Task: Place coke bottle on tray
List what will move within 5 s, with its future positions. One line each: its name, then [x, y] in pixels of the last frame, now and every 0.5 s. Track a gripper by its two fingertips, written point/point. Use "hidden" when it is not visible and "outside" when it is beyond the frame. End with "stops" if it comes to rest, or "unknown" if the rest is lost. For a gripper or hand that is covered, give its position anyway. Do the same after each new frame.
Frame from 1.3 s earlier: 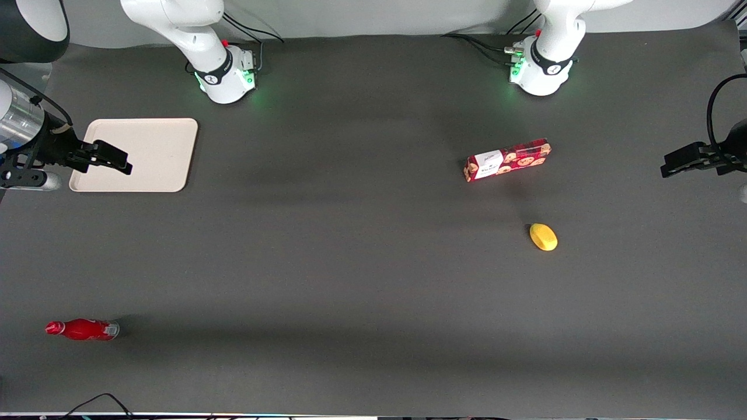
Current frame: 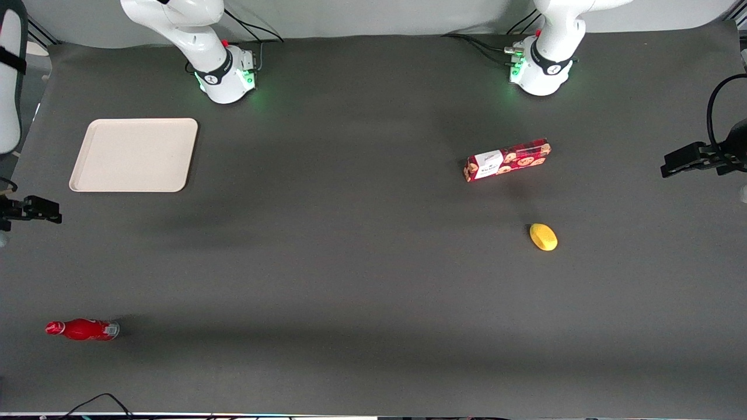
red coke bottle: [84, 330] [84, 330] [84, 330] [84, 330] [84, 330] [84, 330] [82, 332] [84, 329] [74, 308] [57, 251] [39, 176]
gripper: [14, 226]/[60, 219] [3, 276]/[52, 261] [6, 315]/[55, 298] [30, 328]/[74, 312] [39, 338]/[81, 320] [42, 335]/[70, 323] [50, 333]/[65, 326] [53, 331]/[67, 324] [44, 315]/[59, 309] [12, 259]/[28, 254] outside/[4, 168]

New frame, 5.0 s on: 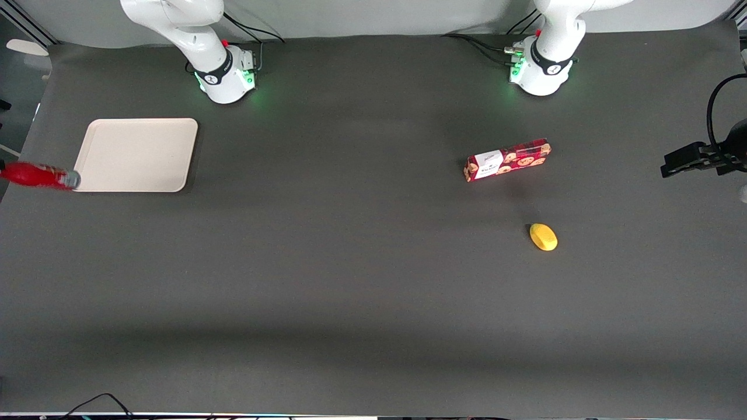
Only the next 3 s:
red coke bottle: [39, 176] [54, 167] [69, 159] [82, 152] [88, 152] stops
gripper: outside/[4, 168] [8, 127]/[22, 125] [34, 133]/[47, 132] [50, 141]/[61, 140] [45, 142]/[69, 141] [18, 142]/[55, 137] [40, 145]/[83, 141]

